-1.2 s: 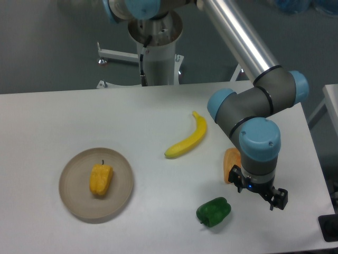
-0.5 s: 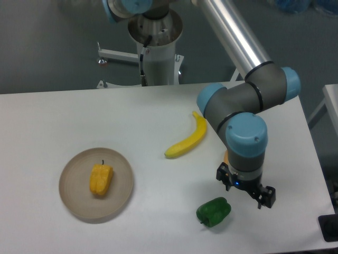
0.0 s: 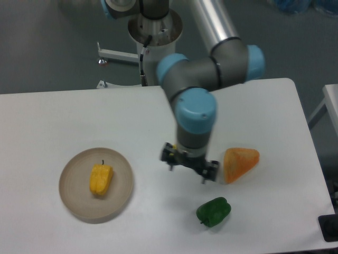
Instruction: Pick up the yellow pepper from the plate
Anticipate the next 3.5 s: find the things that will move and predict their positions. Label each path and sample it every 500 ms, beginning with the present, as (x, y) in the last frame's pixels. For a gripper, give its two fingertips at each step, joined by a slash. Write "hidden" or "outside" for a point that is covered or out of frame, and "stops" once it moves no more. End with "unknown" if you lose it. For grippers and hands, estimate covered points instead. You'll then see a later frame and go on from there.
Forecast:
yellow pepper: (101, 179) (101, 179) (101, 179) (101, 179) (101, 180) (100, 181) (135, 179) (194, 176)
gripper: (206, 179)/(176, 167) (135, 173)/(106, 165) (110, 175)/(82, 167) (110, 176)/(83, 168) (114, 177)/(87, 169) (107, 177)/(96, 173) (132, 174)/(122, 169) (205, 172)/(195, 167)

